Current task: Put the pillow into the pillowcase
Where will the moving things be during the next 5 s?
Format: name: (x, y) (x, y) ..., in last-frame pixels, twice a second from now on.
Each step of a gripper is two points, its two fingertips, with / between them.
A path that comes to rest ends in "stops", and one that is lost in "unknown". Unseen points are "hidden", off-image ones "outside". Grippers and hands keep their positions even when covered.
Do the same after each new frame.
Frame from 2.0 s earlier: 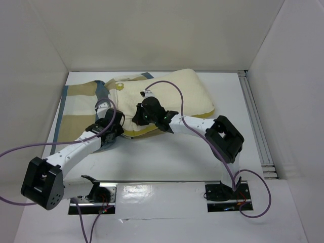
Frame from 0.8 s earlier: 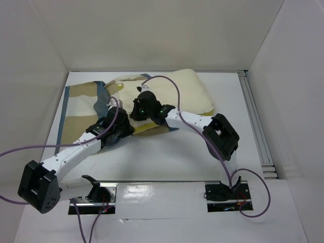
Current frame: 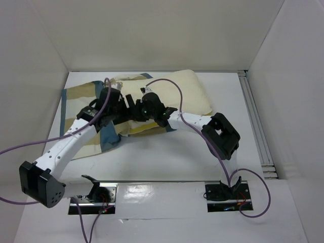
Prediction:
cream pillow with yellow edge: (161, 102) (161, 102) (161, 102) (161, 103) (163, 109) (167, 119) (167, 119) (166, 118) (179, 122) (181, 132) (176, 121)
blue, tan and cream checked pillowcase: (105, 113) (105, 113) (105, 114) (104, 112) (105, 109) (110, 107) (110, 107) (111, 107) (130, 107) (134, 119) (125, 115)
robot's left gripper: (127, 119)/(140, 114) (117, 103)/(127, 98) (111, 94)/(119, 89) (115, 89)/(116, 89) (126, 82)/(126, 82) (135, 89)/(135, 89) (135, 88)/(135, 88) (140, 88)/(140, 88) (165, 99)/(165, 99) (155, 96)/(168, 96) (115, 106)/(130, 101)
robot's right gripper: (129, 117)/(129, 117) (129, 117)/(129, 117) (128, 119)/(128, 119) (127, 119)/(127, 119) (124, 119)/(124, 119) (125, 118)/(139, 117) (195, 96)/(209, 102) (201, 112)/(201, 112) (207, 103)/(207, 103) (206, 109)/(222, 115) (192, 93)/(212, 95)

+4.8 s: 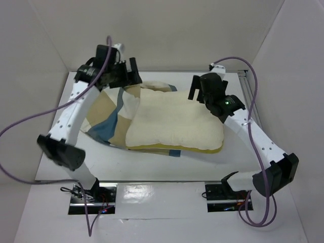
cream pillow with yellow edge: (176, 121) (175, 121) (176, 119) (177, 117) (177, 115) (176, 115) (175, 115) (175, 116) (172, 103) (163, 106) (159, 116)
blue, tan and cream checked pillowcase: (128, 117) (121, 112) (121, 109) (121, 107) (121, 105) (121, 104) (121, 104) (121, 104) (118, 105) (110, 115) (105, 114)
robot's left gripper: (126, 85)/(142, 82) (112, 140)/(124, 134) (112, 152)/(124, 143) (118, 144)/(130, 138) (128, 148)/(138, 143) (131, 139)/(139, 134) (133, 136)/(139, 131) (135, 128)/(135, 128) (143, 120)/(143, 120) (144, 130)/(144, 130) (130, 117)/(139, 116)
robot's right gripper: (194, 92)/(212, 95) (171, 108)/(189, 102) (144, 147)/(154, 133) (151, 128)/(151, 128) (152, 122)/(152, 122) (150, 120)/(150, 120) (149, 120)/(149, 120) (147, 120)/(147, 120) (143, 102)/(143, 102) (139, 114)/(139, 114) (134, 128)/(134, 128)

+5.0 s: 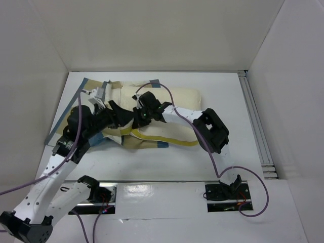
blue, tan and cream checked pillowcase: (105, 114) (105, 115) (105, 115) (105, 115) (109, 114) (118, 115) (119, 119) (119, 119) (119, 119) (118, 119) (126, 114)
robot's left gripper: (129, 114)/(136, 113) (118, 114)/(128, 111) (113, 114)/(119, 113) (111, 116)/(117, 114) (120, 114)/(120, 114) (136, 100)/(136, 100) (127, 104)/(138, 100) (121, 91)/(132, 88) (120, 89)/(126, 88) (122, 90)/(122, 90) (147, 90)/(147, 90)
robot's right gripper: (134, 128)/(134, 128) (133, 128)/(133, 128) (133, 128)/(133, 128) (133, 129)/(133, 129) (132, 129)/(132, 129) (142, 125)/(142, 125) (142, 121)/(159, 118) (198, 94)/(213, 101) (193, 108)/(207, 115) (196, 110)/(197, 110) (182, 114)/(183, 114)

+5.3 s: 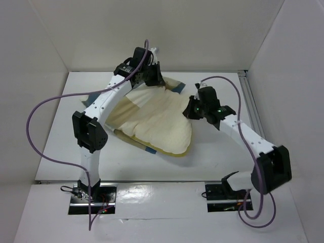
cream pillow with yellow edge: (159, 121) (165, 131) (169, 130) (170, 128) (167, 126) (165, 123) (163, 117) (162, 103) (155, 117) (156, 128) (154, 130)
blue, tan and cream checked pillowcase: (134, 109) (140, 111) (138, 111) (139, 109) (137, 107) (136, 105) (134, 100) (115, 94) (109, 109) (114, 118) (113, 119)
robot's left gripper: (165, 85)/(165, 85) (168, 99)/(176, 98) (115, 97)/(128, 91) (114, 146)/(125, 138) (124, 150)/(134, 143) (130, 143)/(137, 138) (142, 127)/(142, 127) (146, 126)/(146, 126) (129, 136)/(136, 135) (118, 123)/(128, 119) (118, 124)/(129, 119)
robot's right gripper: (183, 114)/(183, 114) (188, 135)/(205, 138) (161, 124)/(178, 118) (149, 133)/(149, 132) (146, 117)/(146, 117) (145, 119)/(145, 119) (143, 106)/(143, 106) (139, 102)/(139, 102) (138, 119)/(138, 119) (127, 131)/(141, 126) (176, 90)/(192, 93)

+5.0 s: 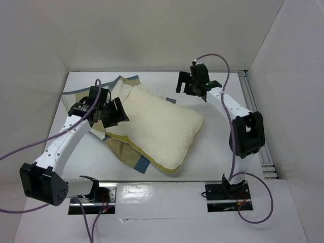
cream pillow with yellow edge: (156, 128) (134, 150) (131, 156) (130, 155) (129, 152) (128, 150) (128, 149) (128, 146) (125, 145) (124, 145) (122, 146)
blue, tan and cream checked pillowcase: (114, 119) (105, 118) (107, 118) (107, 118) (107, 117) (107, 116) (107, 116) (105, 115) (104, 114) stops
robot's left gripper: (118, 124)/(129, 119) (125, 125)/(138, 122) (132, 129)/(147, 129) (135, 125)/(135, 125) (135, 123)/(135, 123) (132, 121)/(132, 121) (131, 120)/(131, 120) (130, 115)/(130, 115) (127, 114)/(127, 114) (126, 115)/(126, 115) (123, 116)/(123, 116)
robot's right gripper: (176, 90)/(191, 93) (158, 136)/(167, 135) (165, 125)/(180, 125) (153, 118)/(167, 116) (143, 115)/(150, 113) (141, 111)/(143, 110) (148, 110)/(148, 110) (146, 106)/(147, 105) (136, 105)/(146, 101) (132, 110)/(140, 105) (139, 105)/(147, 100)

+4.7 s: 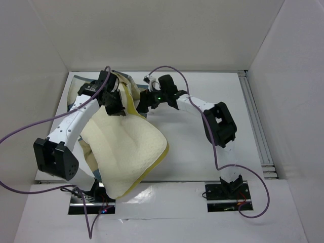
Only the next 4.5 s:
cream pillow with yellow edge: (123, 145) (122, 146) (121, 146) (120, 147) (120, 146) (122, 146) (122, 133) (137, 133) (142, 134) (141, 135)
blue, tan and cream checked pillowcase: (101, 113) (102, 114) (99, 114) (99, 114) (96, 114) (102, 114) (127, 105) (154, 107) (156, 104) (154, 102)
robot's left gripper: (124, 115)/(124, 115) (122, 116)/(122, 116) (120, 116)/(120, 116) (120, 117)/(120, 117) (118, 117)/(118, 117) (122, 116)/(122, 116) (128, 104)/(128, 104) (149, 103)/(149, 103) (155, 112)/(166, 111) (101, 102)/(113, 96)
robot's right gripper: (136, 111)/(143, 106) (135, 103)/(142, 97) (125, 103)/(131, 98) (134, 107)/(140, 105) (120, 104)/(124, 100) (134, 110)/(134, 110) (145, 111)/(145, 111) (163, 137)/(163, 137) (182, 132)/(199, 131) (151, 127)/(167, 124)

